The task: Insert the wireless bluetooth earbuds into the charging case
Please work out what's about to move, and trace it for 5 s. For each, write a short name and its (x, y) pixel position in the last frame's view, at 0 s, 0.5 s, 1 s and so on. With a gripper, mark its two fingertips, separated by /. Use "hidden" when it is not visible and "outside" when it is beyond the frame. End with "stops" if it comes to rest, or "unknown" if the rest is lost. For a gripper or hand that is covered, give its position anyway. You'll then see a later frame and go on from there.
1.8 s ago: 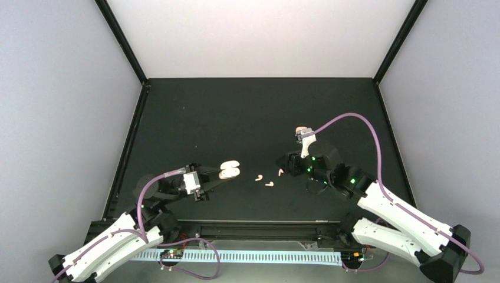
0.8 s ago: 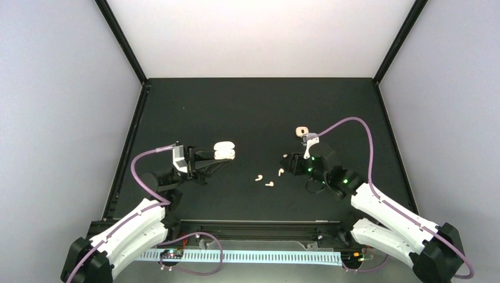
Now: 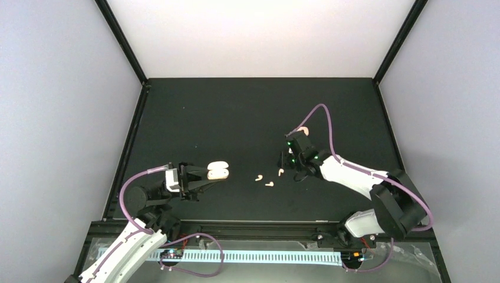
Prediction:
right gripper: (278, 166)/(287, 166) (278, 169)/(287, 172) (277, 171)/(286, 174) (276, 172)/(285, 176) (276, 173)/(284, 178) (275, 173)/(284, 180) stops

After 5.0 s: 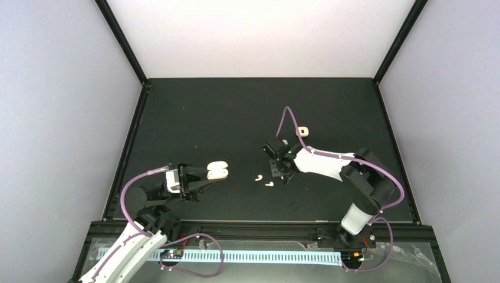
right gripper: (277, 176)/(285, 184) (276, 176)/(284, 182) (275, 175)/(283, 181) (275, 170)/(284, 177) stops

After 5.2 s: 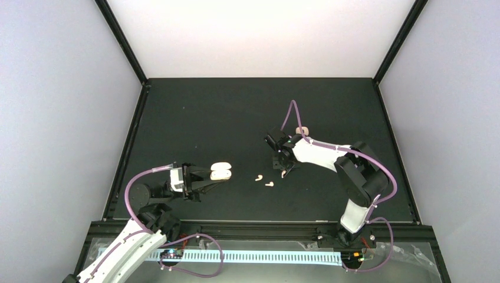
white earbud: (284, 174) (284, 174) (285, 174) (286, 175) (286, 174) (285, 171) (284, 164) (284, 164) (284, 164) (284, 164) (285, 157)
right gripper: (277, 169)/(286, 175) (278, 170)/(286, 176) (279, 171)/(287, 177) (280, 172)/(287, 177) (281, 172)/(287, 177) (282, 170)/(287, 174) (281, 162)/(286, 166) (281, 162)/(286, 166) (281, 162)/(286, 166) (281, 162)/(286, 166) (282, 155)/(286, 157)

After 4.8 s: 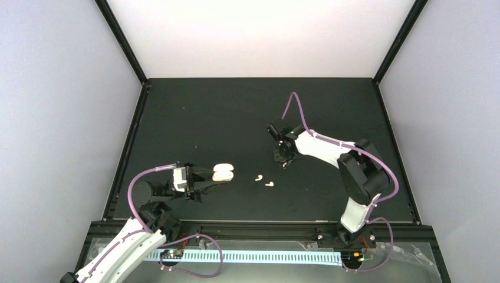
white charging case: (223, 173) (227, 168) (243, 150) (263, 135) (276, 119) (283, 114) (284, 110) (282, 106) (280, 105) stops
white earbud: (285, 164) (283, 143) (285, 124) (287, 118) (289, 113) (289, 112) (287, 112) (285, 110) (279, 109) stops
left gripper: (227, 172)/(228, 182) (232, 167)/(232, 177) (247, 150)/(247, 160) (267, 135)/(267, 145) (281, 119)/(282, 129) (287, 114)/(288, 124) (286, 110)/(288, 120) (283, 107)/(286, 116) (280, 106)/(284, 116) stops
right gripper: (282, 162)/(287, 166) (282, 141)/(284, 140) (284, 123)/(285, 120) (287, 118)/(289, 114) (289, 115)/(292, 111) (288, 113)/(292, 109) (287, 112)/(291, 107) (285, 110)/(290, 105) (278, 109)/(283, 105) (275, 107)/(280, 103) (275, 105)/(280, 101)

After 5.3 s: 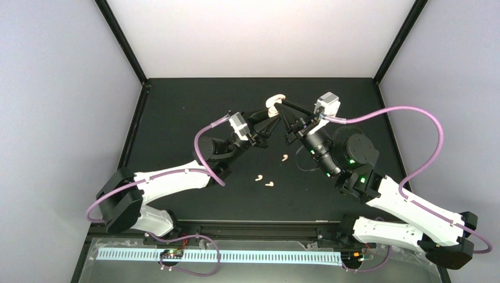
white charging case: (277, 106) (277, 106) (278, 106) (279, 107) (277, 106) (279, 108) (278, 108) (278, 107) (277, 106) (274, 110) (263, 119)
white earbud: (277, 105) (276, 105) (275, 106) (274, 107) (276, 107) (276, 108) (276, 109) (275, 110) (274, 111) (271, 115) (259, 125)
left gripper: (277, 106)/(280, 116) (277, 106)/(280, 116) (278, 107)/(281, 117) (279, 108)/(283, 118) (278, 107)/(282, 117) (279, 109)/(283, 119) (279, 109)/(283, 119) (278, 108)/(282, 118) (278, 107)/(281, 117) (276, 110)/(279, 120) (266, 118)/(270, 128)
right gripper: (276, 105)/(281, 101) (275, 105)/(280, 101) (274, 106)/(280, 102) (273, 107)/(279, 103) (275, 108)/(281, 104) (275, 109)/(281, 105) (274, 109)/(280, 105) (274, 111)/(280, 107) (273, 112)/(280, 107) (288, 114)/(298, 107) (302, 123)/(316, 113)

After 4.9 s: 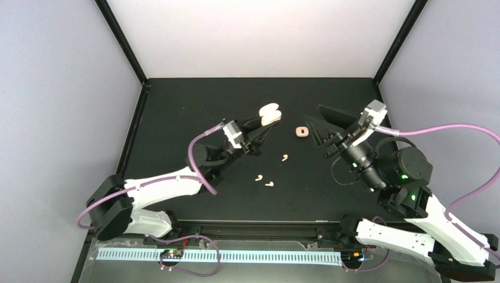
white charging case: (270, 114) (215, 150) (209, 170) (216, 180) stops
white earbud: (266, 120) (211, 156) (206, 176) (212, 184) stops
left gripper: (273, 113)/(277, 123) (220, 150)/(224, 160) (213, 168)/(217, 179) (220, 177)/(223, 188) stops
right gripper: (305, 116)/(319, 107) (284, 162)/(302, 151) (278, 163)/(288, 159) (280, 158)/(289, 162) (282, 160)/(292, 167) stops

